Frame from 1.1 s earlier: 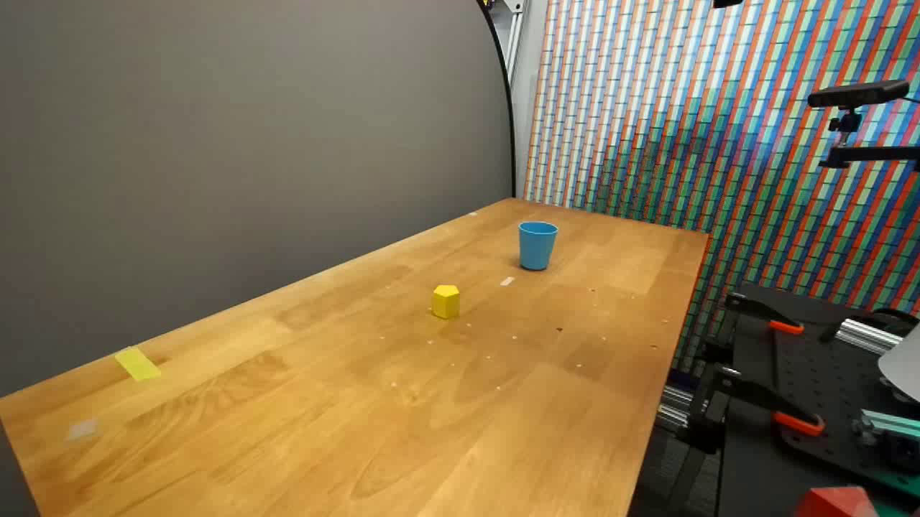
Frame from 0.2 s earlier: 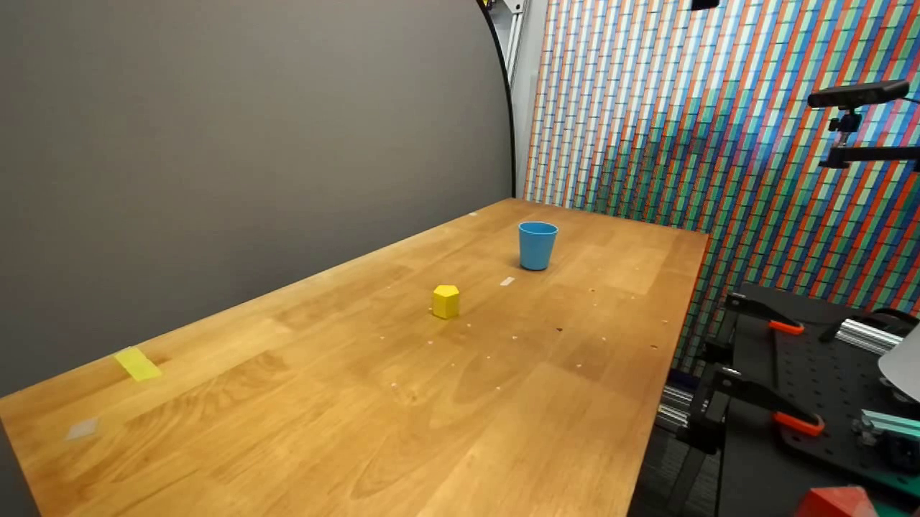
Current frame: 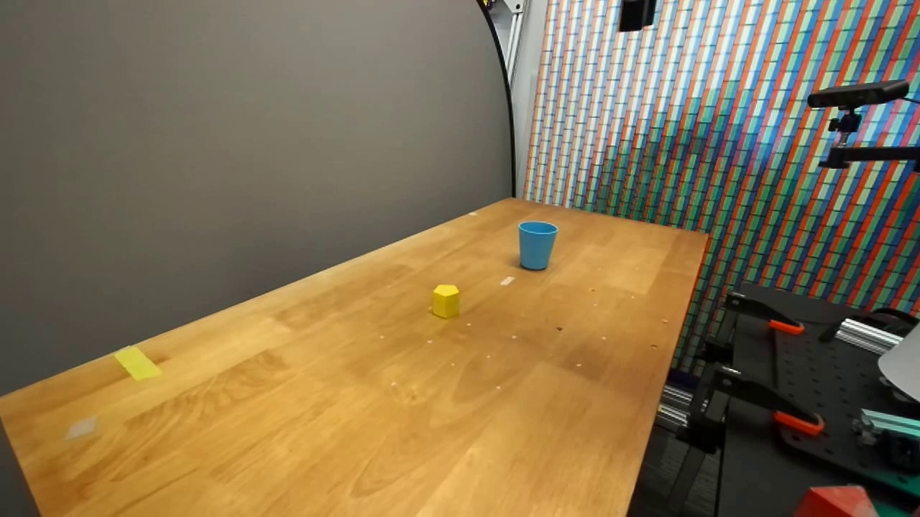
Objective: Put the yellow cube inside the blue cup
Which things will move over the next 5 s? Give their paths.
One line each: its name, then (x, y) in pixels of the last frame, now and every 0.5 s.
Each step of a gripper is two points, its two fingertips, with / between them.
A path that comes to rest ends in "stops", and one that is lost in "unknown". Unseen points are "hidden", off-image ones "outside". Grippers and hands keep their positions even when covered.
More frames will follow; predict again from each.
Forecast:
yellow block: (446, 302) (446, 302) (446, 302) (446, 302) (446, 302) (446, 300) (448, 282) (466, 194) (512, 183) (537, 194) (543, 200)
gripper: (641, 26)/(630, 32) (517, 130)/(490, 140) (474, 203)/(443, 216) (466, 249)/(431, 267) (466, 272)/(428, 293) (467, 289)/(435, 307) (460, 288)/(440, 297) (482, 195)/(460, 199) (529, 185)/(506, 189) (554, 197)/(532, 202) (562, 203)/(534, 208)

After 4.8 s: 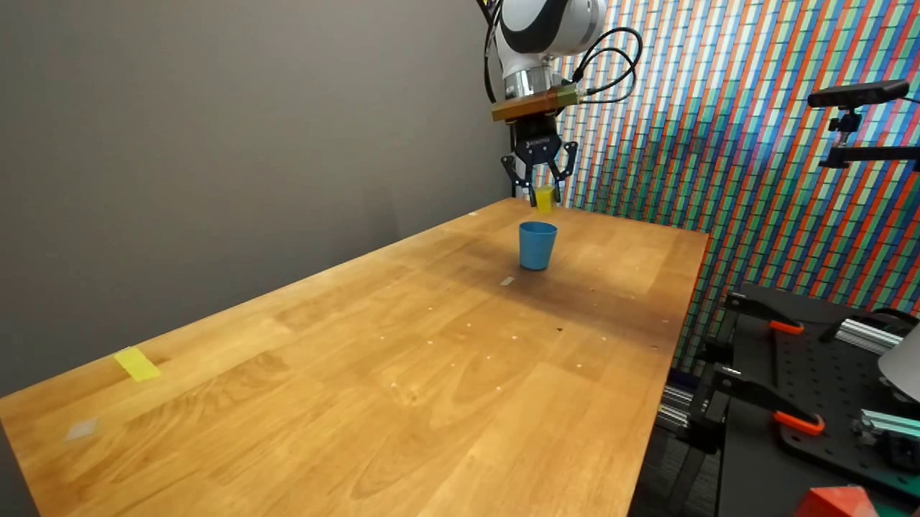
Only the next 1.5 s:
gripper: (559, 203)/(537, 207) (566, 197)/(524, 204) (546, 168)/(500, 171) (553, 90)/(503, 94)

